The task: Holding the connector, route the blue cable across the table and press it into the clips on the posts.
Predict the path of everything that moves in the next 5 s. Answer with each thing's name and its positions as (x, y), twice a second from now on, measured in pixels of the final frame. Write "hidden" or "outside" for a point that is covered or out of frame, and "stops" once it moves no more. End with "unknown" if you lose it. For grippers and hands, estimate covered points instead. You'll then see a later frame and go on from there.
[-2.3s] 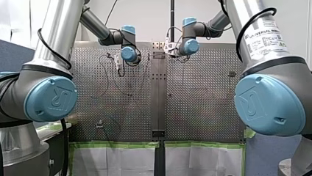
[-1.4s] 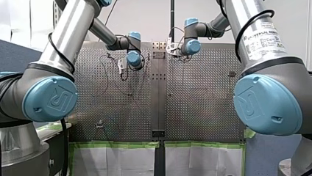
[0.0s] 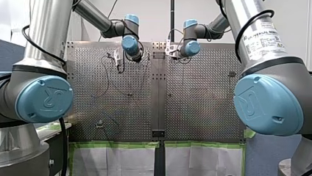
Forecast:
robot's left gripper: (139, 57) (141, 52) (149, 45) (154, 48) (156, 53) (157, 53) (159, 54) (160, 57) (160, 57) (160, 58) (156, 54)
robot's right gripper: (174, 56) (174, 56) (175, 57) (176, 58) (177, 58) (177, 58) (178, 58) (179, 58) (180, 58) (179, 58) (177, 60)

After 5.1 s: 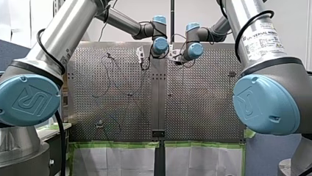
blue cable: (124, 87) (124, 88) (124, 88) (124, 89) (124, 91) (125, 92) (126, 92) (126, 93) stops
robot's left gripper: (156, 53) (157, 59) (156, 66) (156, 73) (155, 84) (153, 100) (157, 101) (160, 96) (162, 100) (160, 98) (159, 99)
robot's right gripper: (177, 62) (177, 65) (179, 74) (180, 81) (180, 87) (181, 89) (183, 89) (186, 91) (187, 92) (190, 96) (193, 94)

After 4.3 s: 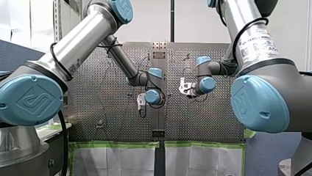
robot's left gripper: (161, 99) (160, 97) (158, 97) (159, 91) (158, 94) (161, 94) (172, 94) (174, 90) (179, 98) (182, 93) (185, 90)
robot's right gripper: (189, 95) (192, 95) (195, 94) (197, 92) (197, 92) (197, 93) (201, 93) (202, 93) (204, 97) (204, 95) (203, 93)

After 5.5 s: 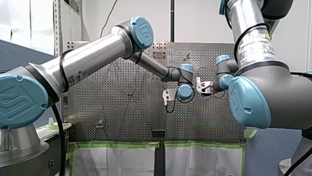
blue cable: (133, 92) (133, 92) (133, 92) (134, 91) (134, 90) (135, 88) (136, 88) stops
robot's left gripper: (183, 94) (183, 95) (182, 95) (182, 88) (181, 75) (182, 69) (181, 63) (180, 59) (175, 58) (178, 58) (178, 59)
robot's right gripper: (203, 92) (203, 92) (203, 92) (202, 86) (201, 70) (201, 57) (201, 53) stops

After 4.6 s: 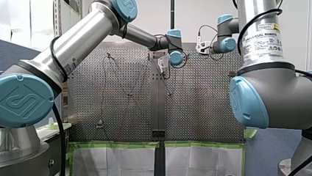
robot's left gripper: (178, 59) (178, 60) (179, 61) (185, 61) (183, 53) (174, 45) (172, 36) (169, 37) (171, 60) (169, 71) (167, 77)

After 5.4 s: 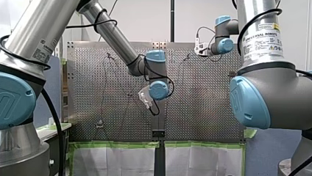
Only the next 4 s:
robot's left gripper: (165, 83) (159, 89) (154, 94) (147, 100) (142, 104) stops

